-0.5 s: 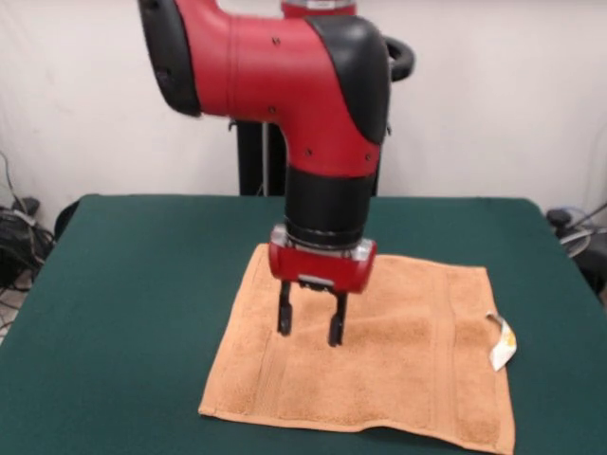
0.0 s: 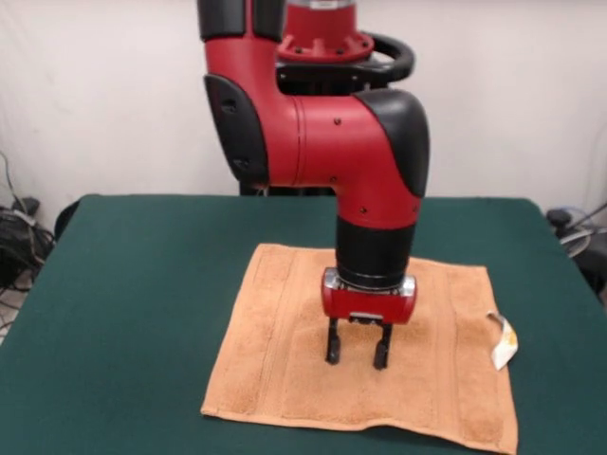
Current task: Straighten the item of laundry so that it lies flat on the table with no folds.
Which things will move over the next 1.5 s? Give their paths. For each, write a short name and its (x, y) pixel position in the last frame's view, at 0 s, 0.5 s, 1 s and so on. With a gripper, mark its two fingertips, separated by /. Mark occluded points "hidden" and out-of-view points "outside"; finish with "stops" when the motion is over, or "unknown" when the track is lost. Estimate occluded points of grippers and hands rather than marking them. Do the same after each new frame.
gripper: (379, 365)/(346, 362) (379, 368)/(346, 365) (379, 367)/(347, 364) (375, 340)/(343, 335)

